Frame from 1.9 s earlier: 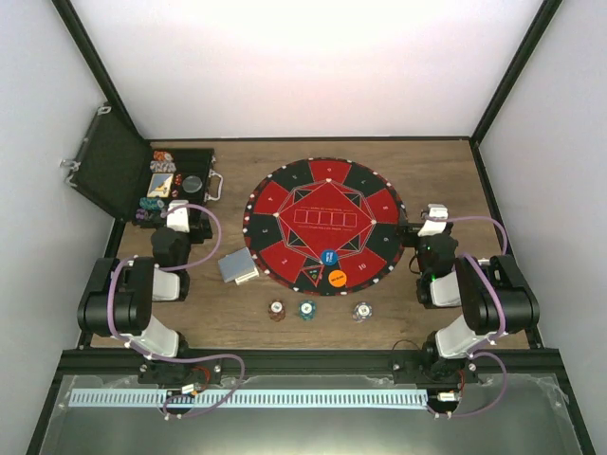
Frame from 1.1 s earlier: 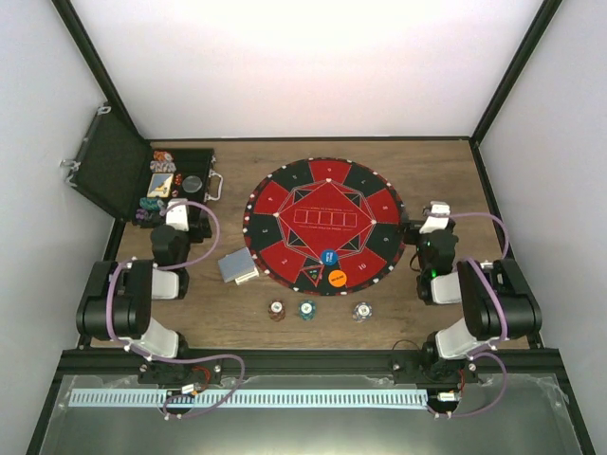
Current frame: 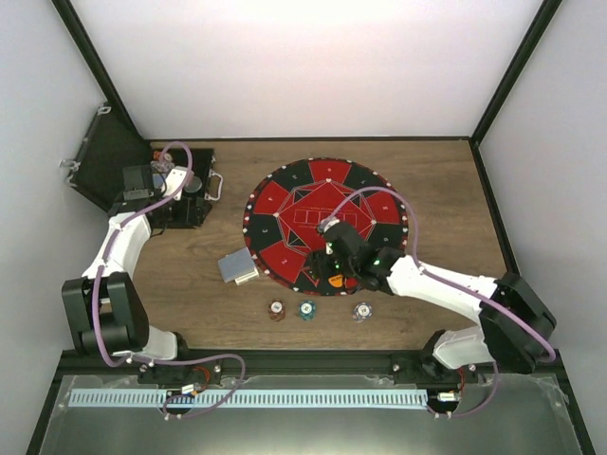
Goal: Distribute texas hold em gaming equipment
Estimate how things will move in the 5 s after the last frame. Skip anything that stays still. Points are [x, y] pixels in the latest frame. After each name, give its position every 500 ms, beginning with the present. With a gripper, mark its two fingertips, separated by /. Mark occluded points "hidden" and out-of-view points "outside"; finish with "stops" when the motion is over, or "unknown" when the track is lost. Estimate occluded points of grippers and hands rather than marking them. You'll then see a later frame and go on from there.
triangular black marker with red border: [313, 274] hidden hidden hidden hidden hidden [265, 224] stops
blue small blind button: hidden hidden hidden hidden hidden hidden [329, 257] hidden hidden hidden [333, 202]
robot's right gripper: [307, 259]/[327, 252] [310, 286]/[326, 281] [305, 280]/[316, 276] [309, 283]/[325, 277] [305, 276]/[314, 272] [277, 243]/[282, 240] [271, 237]/[286, 228] [315, 265]/[336, 256] [322, 265]/[337, 260] [326, 244]/[336, 241] [325, 192]/[335, 190]

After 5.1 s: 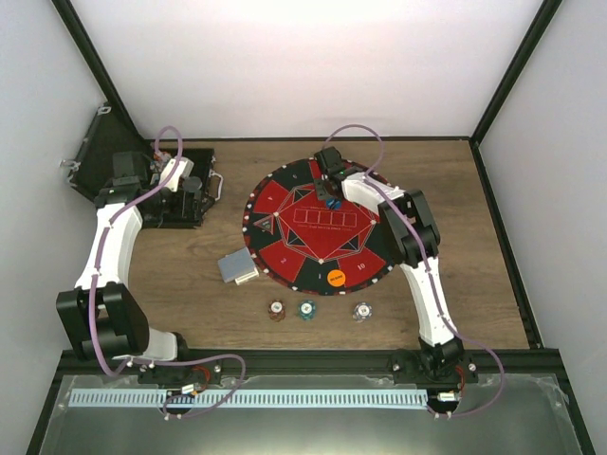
blue small blind button: [333, 202] [333, 202] hidden hidden hidden [324, 176] stops
orange big blind button: [337, 278] [337, 278] [337, 278] [337, 278] [337, 278] [337, 278] hidden hidden hidden hidden [361, 268]
robot's right gripper: [324, 189]/[334, 187] [325, 192]/[344, 188] [332, 214]/[344, 212] [330, 198]/[335, 197] [323, 189]/[333, 187] [304, 259]/[319, 253] [321, 281]/[332, 277] [336, 276]/[344, 274] [349, 266]/[360, 264] [275, 285]/[299, 270] [265, 311]/[287, 294]

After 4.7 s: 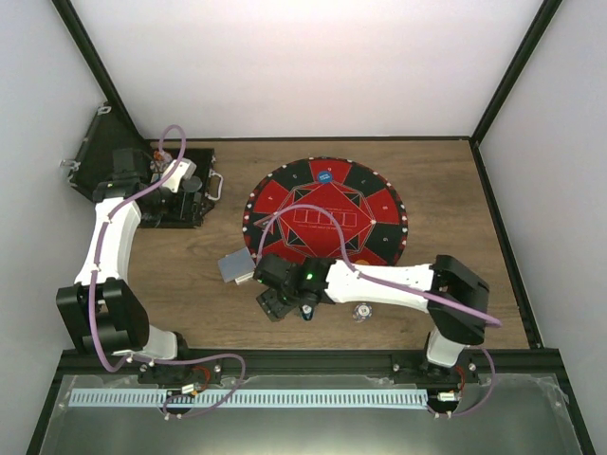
robot's right gripper: [264, 306]/[288, 288] [264, 313]/[282, 298] [267, 311]/[280, 301] [267, 305]/[279, 295] [268, 242]/[282, 235] [280, 243]/[292, 237] [272, 236]/[284, 230] [270, 237]/[290, 226] [258, 286]/[281, 267] [261, 312]/[280, 294] [268, 314]/[281, 303]

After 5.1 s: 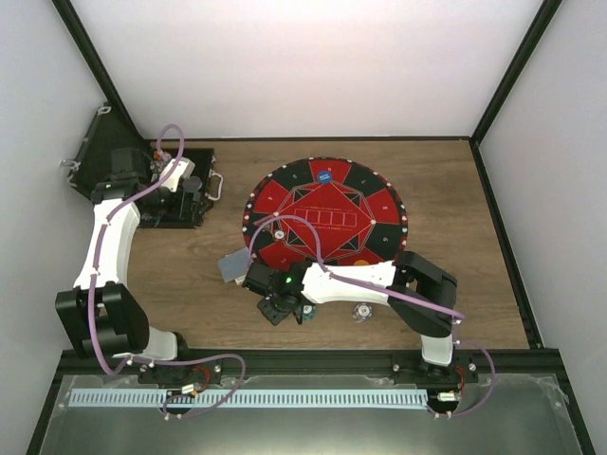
robot's right gripper: [268, 314]/[281, 303] [267, 315]/[281, 302] [270, 316]/[282, 306] [270, 317]/[284, 304] [271, 315]/[282, 304] [267, 314]/[281, 301] [266, 314]/[281, 300] [268, 314]/[281, 302] [269, 314]/[280, 304] [264, 291]/[276, 281] [319, 186]/[332, 183]

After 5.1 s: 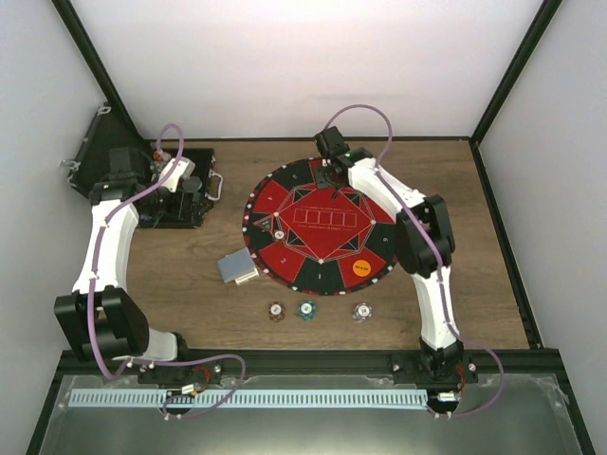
robot's right gripper: [321, 179]/[334, 177] [319, 196]/[331, 194] [315, 194]/[333, 191] [293, 208]/[317, 199] [257, 308]/[282, 287] [268, 320]/[287, 304] [269, 320]/[284, 307] [268, 316]/[280, 305] [289, 279]/[303, 271] [335, 272]/[349, 267] [336, 270]/[351, 264]

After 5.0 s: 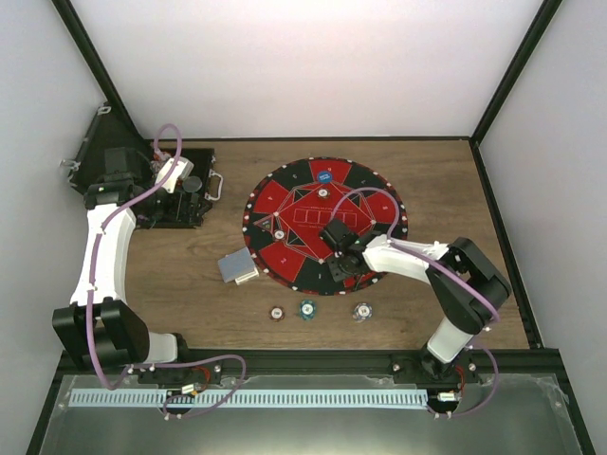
teal poker chip: [306, 308] [306, 308] hidden hidden hidden hidden hidden hidden hidden [278, 250] [278, 250]
robot's right gripper: [336, 270]/[351, 264] [318, 268]/[339, 259] [290, 308]/[313, 292] [293, 312]/[312, 298] [298, 311]/[312, 301] [299, 310]/[312, 301] [289, 275]/[302, 267] [274, 253]/[286, 246] [271, 252]/[284, 244] [276, 254]/[298, 242] [291, 311]/[316, 294]

